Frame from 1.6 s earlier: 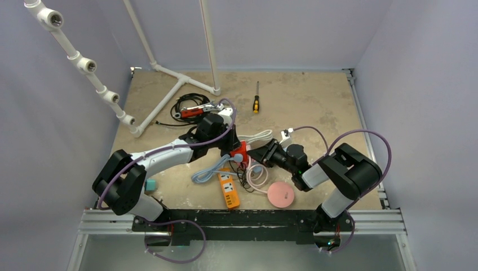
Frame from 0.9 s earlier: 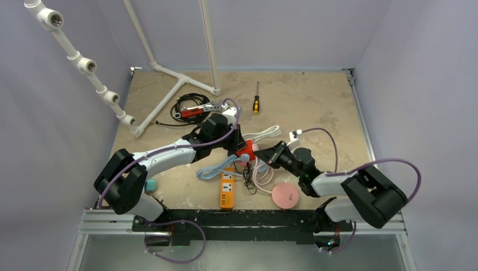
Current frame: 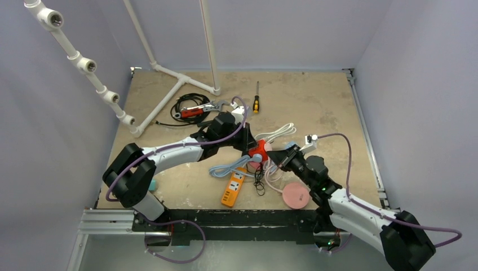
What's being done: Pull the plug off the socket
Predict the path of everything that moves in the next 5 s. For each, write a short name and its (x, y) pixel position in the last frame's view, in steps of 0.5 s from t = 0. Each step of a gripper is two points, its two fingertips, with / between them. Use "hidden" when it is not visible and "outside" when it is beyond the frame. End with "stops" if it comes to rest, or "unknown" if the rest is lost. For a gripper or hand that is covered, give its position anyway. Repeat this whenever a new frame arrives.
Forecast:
red cube socket: (259, 150) (253, 149) (248, 148) (242, 147) (241, 148) (240, 148) (240, 148) (240, 148) (244, 149) stops
round pink power strip with cord and plug: (289, 190) (286, 188) (282, 185) stops
bundled white cable: (277, 133) (270, 132) (263, 132) (256, 131) (255, 131) (255, 131) (255, 132) (255, 132) (261, 134) stops
bundled light blue cable: (232, 166) (227, 168) (223, 169) (220, 171) (218, 171) (218, 171) (218, 171) (218, 171) (220, 169) stops
black plug adapter with thin cord: (258, 177) (254, 177) (250, 176) (246, 176) stops
light blue power strip: (282, 156) (280, 159) (278, 162) (276, 165) stops
robot's left gripper: (254, 143)/(256, 143) (242, 138)/(244, 138) (242, 138)/(243, 139) (239, 140)/(241, 141) (239, 141)/(240, 141) (238, 141)/(240, 141) (239, 141)/(240, 142) (238, 141)/(240, 142) (242, 141)/(243, 142) (245, 141)/(246, 142) (245, 141)/(247, 142)
robot's right gripper: (268, 151)/(269, 151) (276, 138)/(276, 138) (259, 140)/(265, 143) (251, 142)/(259, 145) (248, 143)/(254, 147) (247, 143)/(251, 146) (246, 143)/(250, 146) (247, 144)/(250, 146) (252, 145)/(254, 148) (257, 145)/(260, 147) (255, 145)/(259, 147)

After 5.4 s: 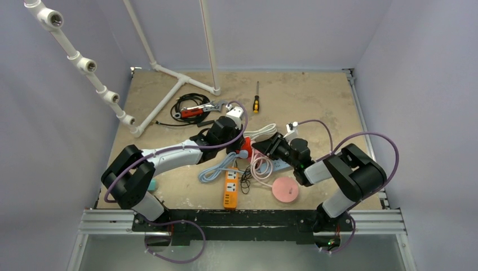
red cube socket: (244, 147) (244, 147) (243, 147) (244, 148) (251, 151) (256, 152) (257, 151) (255, 150) (250, 150) stops
bundled white cable: (260, 132) (259, 132) (259, 132) (260, 134) (268, 136) (276, 136) (276, 135) (275, 133) (268, 134) (265, 135) (264, 135)
bundled light blue cable: (220, 168) (220, 168) (220, 168) (220, 168) (224, 167) (228, 166) (229, 165) (228, 166) (222, 168) (219, 169) (218, 169)
robot's left gripper: (243, 140)/(245, 141) (243, 140)/(244, 141) (243, 140)/(244, 141) (242, 140)/(244, 141) (249, 142)/(250, 143) (253, 142)/(255, 142) (255, 141)/(257, 142) (252, 140)/(253, 141) (247, 143)/(248, 143) stops
robot's right gripper: (252, 144)/(256, 146) (251, 143)/(255, 145) (250, 142)/(253, 144) (251, 143)/(253, 145) (259, 146)/(262, 148) (266, 146)/(269, 148) (268, 145)/(272, 147) (264, 144)/(268, 144) (258, 148)/(262, 148) (257, 150)/(262, 151) (253, 152)/(258, 154)

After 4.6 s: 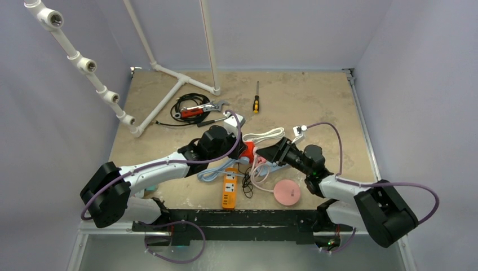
bundled light blue cable: (218, 169) (218, 169) (218, 169) (217, 169) (217, 169) (225, 168) stops

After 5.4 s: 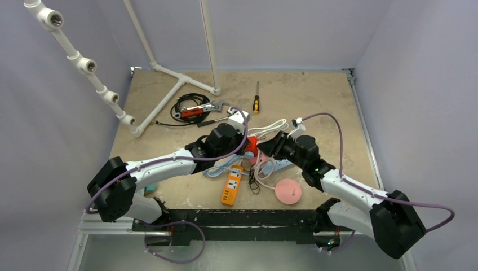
red cube socket: (250, 147) (243, 150) (236, 149) (233, 144) (232, 143) (232, 143) (232, 143) (233, 144) (238, 147) (244, 151) (245, 156)
round pink power strip with cord and plug: (281, 185) (283, 182) (285, 170) (293, 150) (321, 147) (332, 152) stops
bundled white cable: (268, 128) (261, 133) (253, 133) (249, 126) (249, 125) (249, 125) (249, 125) (250, 127) (256, 132) (263, 139) (264, 146)
bundled light blue cable: (224, 165) (216, 168) (210, 168) (207, 165) (207, 164) (207, 164) (207, 164) (207, 164) (211, 164) (215, 165) (217, 164)
black plug adapter with thin cord: (253, 177) (248, 176) (243, 173) (240, 170) (240, 169) (240, 169) (240, 169) (240, 170) (242, 173) (245, 176) (243, 166)
light blue power strip: (276, 165) (273, 164) (269, 163) stops
small pink square adapter: (259, 159) (257, 158) (255, 156) (253, 152) stops
robot's left gripper: (246, 139)/(248, 140) (237, 143)/(239, 144) (236, 142)/(237, 143) (229, 134)/(231, 135) (228, 135)/(230, 135) (228, 135)/(230, 135) (229, 135)/(230, 136) (229, 135)/(231, 136) (231, 137)/(233, 138) (242, 142)/(243, 144) (249, 153)/(250, 154)
robot's right gripper: (259, 144)/(264, 145) (266, 140)/(271, 141) (277, 130)/(283, 132) (322, 104)/(330, 109) (358, 98)/(366, 104) (342, 108)/(348, 113) (338, 113)/(344, 118) (332, 107)/(348, 120) (330, 94)/(347, 104) (284, 123)/(297, 121) (275, 140)/(288, 131)

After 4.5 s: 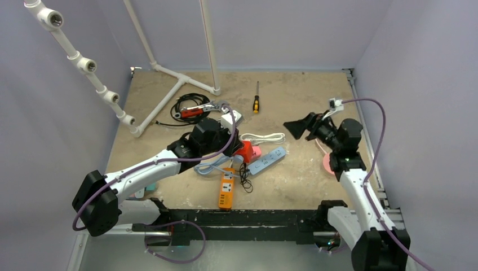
red cube socket: (244, 151) (245, 156) (246, 161) (246, 166) (246, 171) (247, 172) (247, 172) (244, 172) stops
orange power strip: (226, 189) (226, 189) (225, 189) (223, 189) (220, 189) (218, 185) (216, 179) (220, 163) hidden hidden (220, 156)
bundled white cable: (263, 139) (264, 146) (265, 153) (269, 165) (273, 176) (272, 182) (271, 189) (258, 199) (253, 201) (252, 200) (251, 198)
bundled light blue cable: (215, 165) (217, 164) (219, 163) (219, 164) (220, 165) (223, 161) (227, 156) (235, 148) (236, 148) (234, 148) (232, 146)
black plug adapter with thin cord: (245, 176) (243, 166) (242, 158) (241, 160) (240, 162) (244, 162) stops
light blue power strip: (267, 161) (267, 161) (267, 162) (267, 161) (267, 161) (267, 161) (267, 160) (266, 164) (265, 168) (266, 171) (266, 173)
robot's left gripper: (242, 142)/(243, 143) (249, 153)/(250, 154) (245, 152)/(245, 153) (246, 147)/(246, 147) (237, 133)/(245, 141) (225, 164)/(235, 165) (234, 159)/(243, 157) (241, 148)/(251, 147) (228, 152)/(244, 158) (227, 167)/(243, 174) (229, 167)/(244, 173)
robot's right gripper: (285, 123)/(298, 120) (276, 140)/(288, 131) (260, 157)/(268, 145) (249, 163)/(258, 153) (250, 156)/(263, 149) (250, 164)/(263, 160) (250, 174)/(260, 170) (246, 182)/(256, 176) (243, 183)/(255, 179) (240, 185)/(248, 183) (249, 183)/(251, 182)

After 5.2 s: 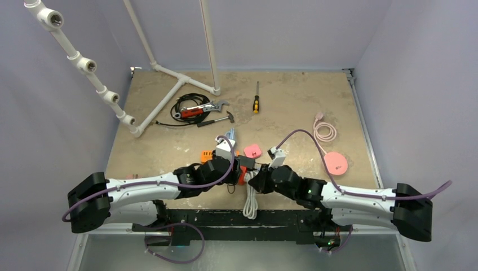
red cube socket: (242, 175) (240, 175) (238, 175) (236, 176) (235, 177) (239, 168) (247, 155) (248, 149) stops
orange power strip: (220, 156) (221, 154) (222, 153) (222, 153) (221, 154) (226, 148) (233, 137) (235, 133) stops
bundled white cable: (250, 197) (248, 196) (246, 196) (244, 198) (242, 199) (246, 190) (253, 177) (257, 170) (258, 169) stops
bundled light blue cable: (231, 146) (232, 145) (232, 144) (230, 145) (228, 146) (231, 141) (236, 132) (238, 127) stops
black plug adapter with thin cord: (246, 163) (245, 163) (243, 163) (241, 164) (240, 165) (243, 157) (249, 144) (250, 139) stops
small pink square adapter: (252, 151) (252, 151) (252, 151) (252, 151) (252, 151) (256, 150) (263, 147) stops
robot's left gripper: (231, 166)/(241, 170) (234, 167)/(238, 168) (233, 167)/(236, 168) (229, 171)/(232, 172) (229, 172)/(232, 172) (227, 149)/(246, 155) (229, 137)/(247, 146) (233, 147)/(249, 156) (234, 148)/(250, 156) (235, 151)/(250, 159) (242, 157)/(244, 158)
robot's right gripper: (249, 182)/(251, 181) (243, 181)/(257, 179) (244, 192)/(255, 191) (239, 186)/(250, 187) (235, 183)/(244, 183) (250, 169)/(252, 169) (254, 157)/(257, 156) (251, 154)/(254, 153) stops

